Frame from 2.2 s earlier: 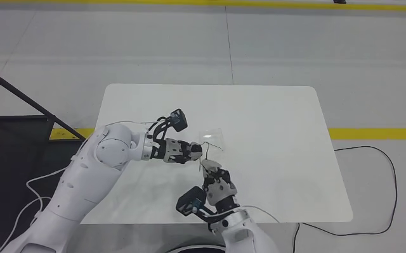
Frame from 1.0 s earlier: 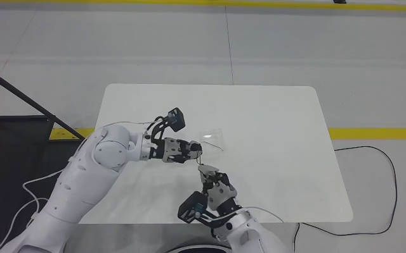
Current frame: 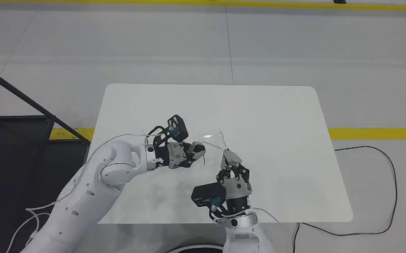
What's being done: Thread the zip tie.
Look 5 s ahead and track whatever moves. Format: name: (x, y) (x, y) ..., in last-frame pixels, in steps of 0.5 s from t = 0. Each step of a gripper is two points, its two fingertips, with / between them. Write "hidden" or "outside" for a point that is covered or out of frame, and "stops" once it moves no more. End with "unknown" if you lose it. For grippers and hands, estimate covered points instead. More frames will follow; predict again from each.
black zip tie two: (224, 141) (219, 147) (213, 153) (208, 159) (208, 154) (204, 153) stops
robot's right gripper: (226, 149)/(226, 149) (216, 156)/(217, 156) (216, 154)/(217, 154) (211, 170)/(212, 170) (213, 167)/(213, 167) (209, 161)/(209, 161) (209, 162)/(209, 162) (208, 161)/(208, 161) (209, 161)/(209, 161) (209, 160)/(209, 160) (203, 167)/(203, 167)

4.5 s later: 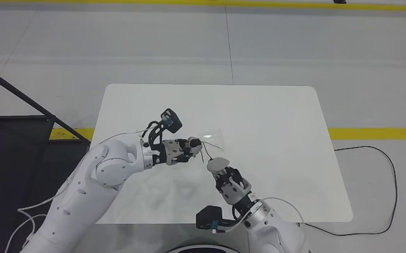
black zip tie one: (202, 154) (202, 155) (202, 156) (203, 158) (203, 161) (204, 161) (204, 161) (204, 162) (204, 160) (202, 154) (200, 148)
robot's left gripper: (203, 146)/(203, 146) (203, 146)/(203, 147) (202, 147)/(203, 148) (204, 152)/(204, 152) (206, 155)/(206, 156) (207, 154)/(207, 154) (207, 155)/(207, 156) (207, 157)/(207, 158) (207, 156)/(207, 156) (202, 141)/(203, 141) (200, 140)/(200, 140)
robot's right gripper: (209, 160)/(209, 160) (203, 167)/(203, 167) (203, 167)/(203, 167) (212, 159)/(213, 159) (214, 159)/(214, 159) (207, 162)/(207, 162) (213, 157)/(214, 156) (214, 156)/(215, 156) (207, 158)/(207, 158) (202, 184)/(227, 163) (201, 195)/(234, 163)

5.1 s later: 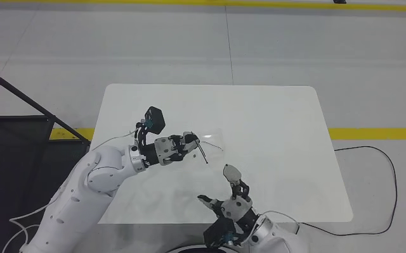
black zip tie one: (200, 147) (201, 150) (202, 153) (203, 156) (204, 157) (206, 156) (210, 155) (207, 161) (205, 165) stops
black zip tie two: (200, 149) (201, 152) (201, 156) (202, 158) (203, 159) (203, 160) (203, 161) (202, 168) stops
robot's left gripper: (200, 140)/(200, 140) (203, 144)/(203, 145) (203, 147)/(203, 147) (203, 148)/(203, 148) (204, 149)/(204, 149) (196, 136)/(205, 162) (178, 128)/(182, 159) (181, 133)/(181, 153) (188, 139)/(185, 156) (195, 146)/(193, 155) (196, 147)/(194, 153)
robot's right gripper: (198, 199)/(229, 165) (201, 198)/(220, 153) (200, 175)/(212, 148) (201, 167)/(207, 153) (202, 161)/(202, 160) (205, 159)/(205, 159) (211, 162)/(211, 162) (211, 168)/(211, 168) (206, 171)/(206, 170) stops

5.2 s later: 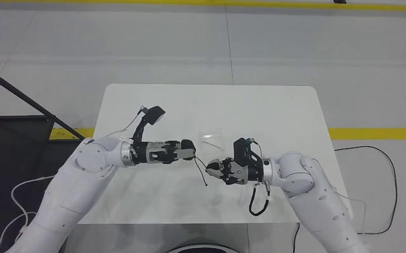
black zip tie one: (204, 164) (203, 165) (203, 166) (205, 175) (205, 171) (205, 167) (204, 167) (203, 168) (203, 170) (205, 175) (210, 178)
black zip tie two: (200, 170) (201, 169) (201, 168) (203, 178) (202, 174) (203, 171) (202, 171) (200, 167) (196, 161) (190, 154) (188, 152)
robot's left gripper: (196, 148)/(195, 154) (196, 149)/(195, 152) (195, 150)/(195, 150) (188, 143)/(188, 143) (193, 148)/(188, 156) (196, 153)/(193, 157) (197, 153)/(194, 158) (196, 155)/(196, 155) (190, 147)/(190, 147) (184, 141)/(184, 141) (180, 138)/(180, 138)
robot's right gripper: (205, 170)/(205, 170) (205, 170)/(206, 170) (205, 173)/(205, 173) (205, 180)/(205, 180) (207, 179)/(207, 178) (207, 174)/(207, 174) (206, 174)/(206, 174) (206, 175)/(206, 175) (206, 181)/(206, 181) (210, 187)/(210, 186) (216, 190)/(216, 190)

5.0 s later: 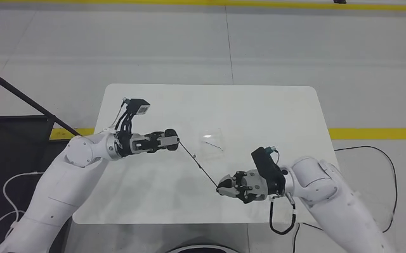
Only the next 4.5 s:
black zip tie one: (210, 178) (214, 179) (217, 162) (219, 150) (218, 154) (217, 152) (216, 150) (214, 149) (214, 149) hidden
black zip tie two: (188, 152) (197, 155) (207, 142) (214, 134) (213, 140) (211, 143) (210, 140) (208, 140) (209, 140) hidden
robot's left gripper: (180, 138)/(180, 138) (181, 141)/(181, 141) (177, 131)/(168, 136) (175, 126)/(167, 131) (177, 127)/(170, 132) (169, 119)/(162, 117) stops
robot's right gripper: (216, 190)/(216, 190) (218, 192)/(218, 192) (221, 170)/(221, 169) (226, 161)/(226, 161) (227, 163)/(227, 163) (226, 164)/(227, 164) (225, 157)/(225, 156) (223, 157)/(224, 156) (219, 158)/(223, 152) (211, 162)/(222, 148)

